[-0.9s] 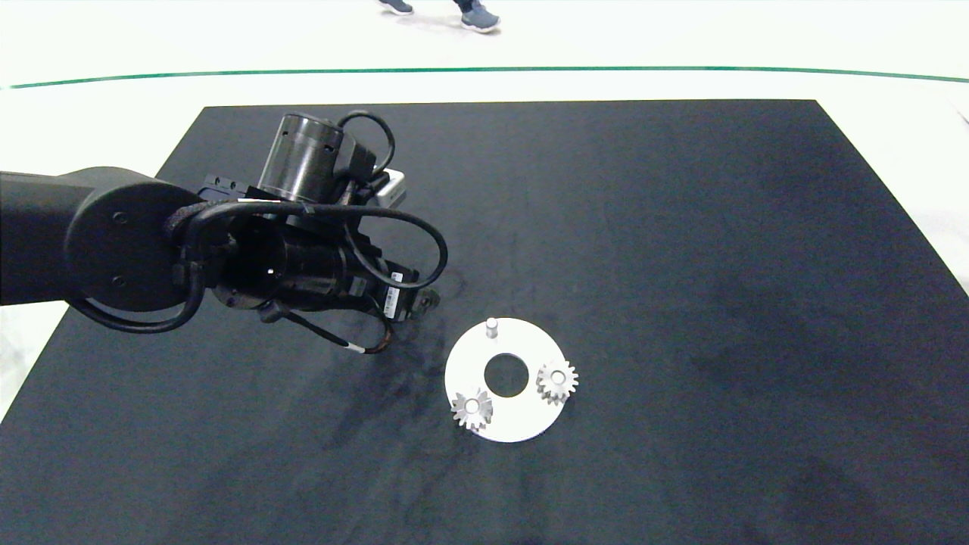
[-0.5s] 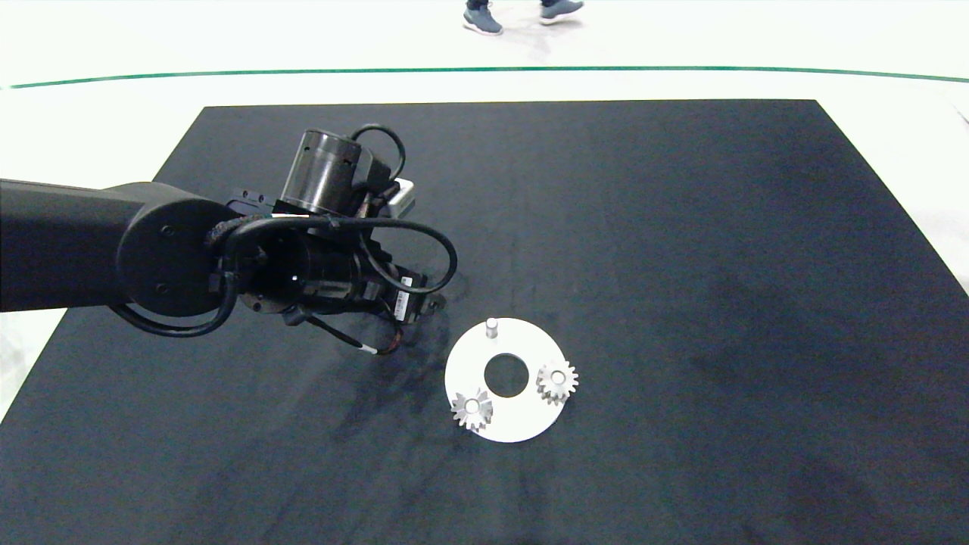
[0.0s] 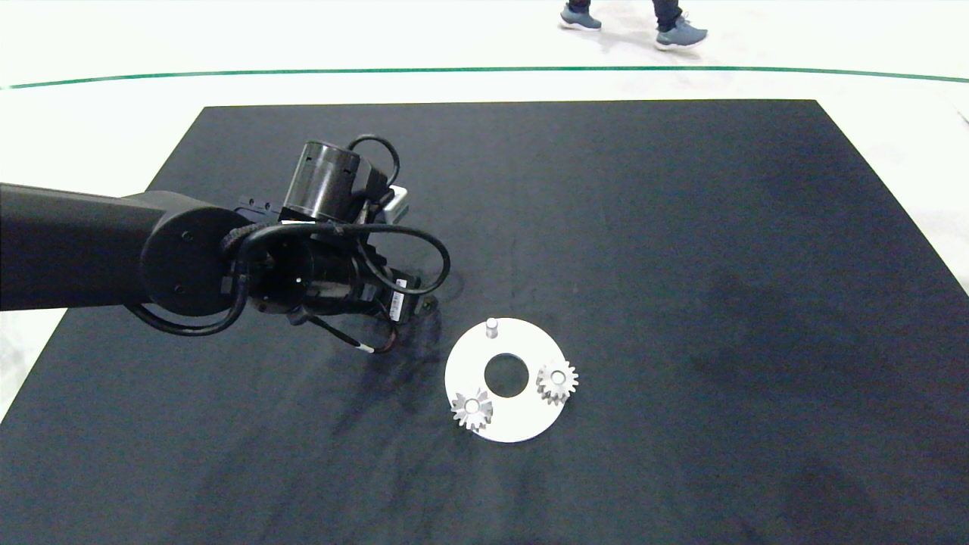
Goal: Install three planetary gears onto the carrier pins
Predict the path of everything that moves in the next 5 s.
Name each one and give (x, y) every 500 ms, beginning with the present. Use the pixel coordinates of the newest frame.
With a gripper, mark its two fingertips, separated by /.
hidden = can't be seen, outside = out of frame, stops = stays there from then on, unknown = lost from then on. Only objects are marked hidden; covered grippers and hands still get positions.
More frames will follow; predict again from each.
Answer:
small silver gear: hidden hidden hidden hidden hidden hidden hidden (404, 274) (462, 296) (478, 304) (487, 309)
robot's left gripper: (358, 274)/(427, 298) (360, 281)/(421, 303) (364, 286)/(415, 304) (370, 287)/(410, 302) (375, 289)/(405, 301) (380, 293)/(399, 300) (382, 292)/(393, 296) (387, 273)/(399, 278) (451, 296)/(464, 304) (468, 302)/(480, 310) (479, 307)/(490, 316)

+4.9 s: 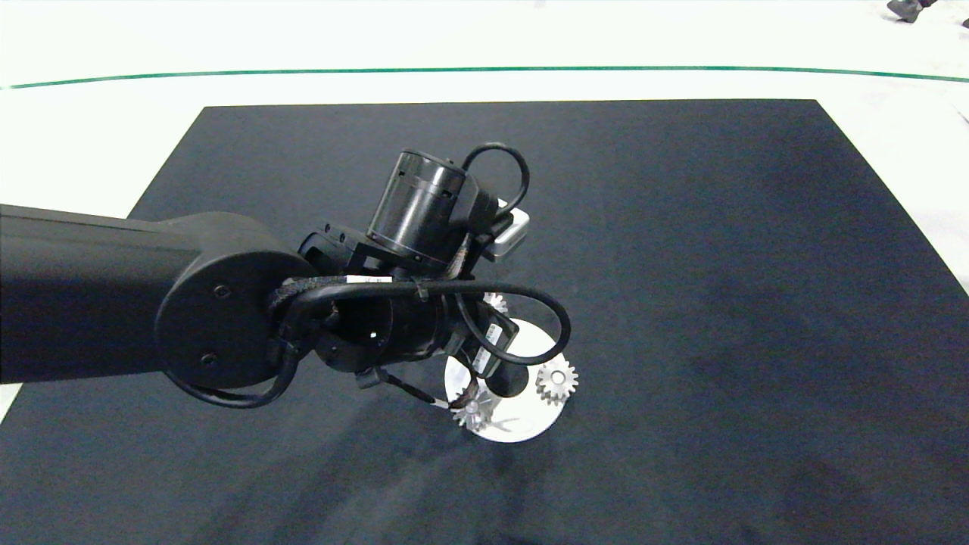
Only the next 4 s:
robot's left gripper: (477, 306)/(489, 314) (483, 313)/(494, 322) (475, 311)/(485, 320) (478, 308)/(489, 317) (477, 314)/(487, 322) (477, 314)/(488, 323) (452, 294)/(516, 347) (453, 293)/(516, 347) (429, 271)/(495, 320)

